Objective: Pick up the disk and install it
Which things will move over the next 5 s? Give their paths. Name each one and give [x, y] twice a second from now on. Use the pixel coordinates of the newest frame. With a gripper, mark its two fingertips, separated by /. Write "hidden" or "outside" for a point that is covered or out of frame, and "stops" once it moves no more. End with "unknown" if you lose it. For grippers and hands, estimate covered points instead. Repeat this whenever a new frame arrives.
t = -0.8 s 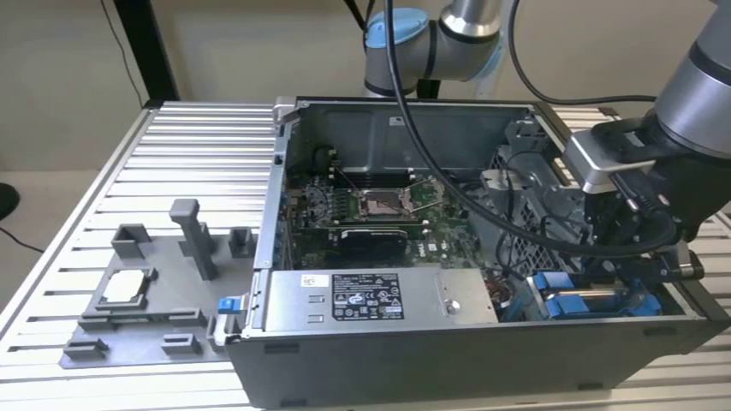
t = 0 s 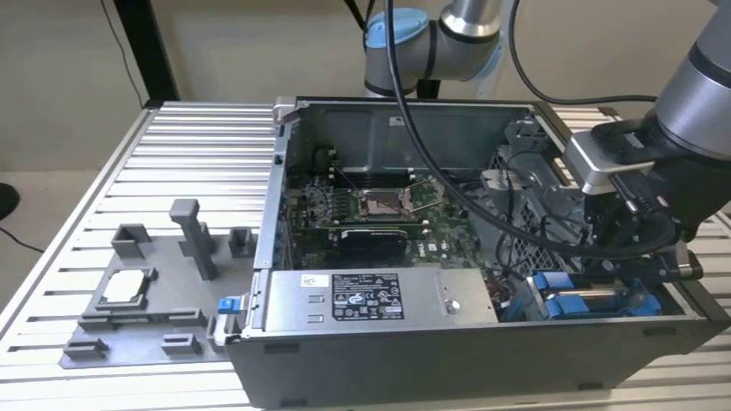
gripper: [596, 264]/[596, 264] [597, 265]/[597, 265] [596, 266]/[596, 266] [595, 268]/[595, 268] [593, 269]/[593, 269] [593, 270]/[593, 270] [580, 229]/[621, 300] [589, 216]/[634, 288] [597, 204]/[645, 277] stops

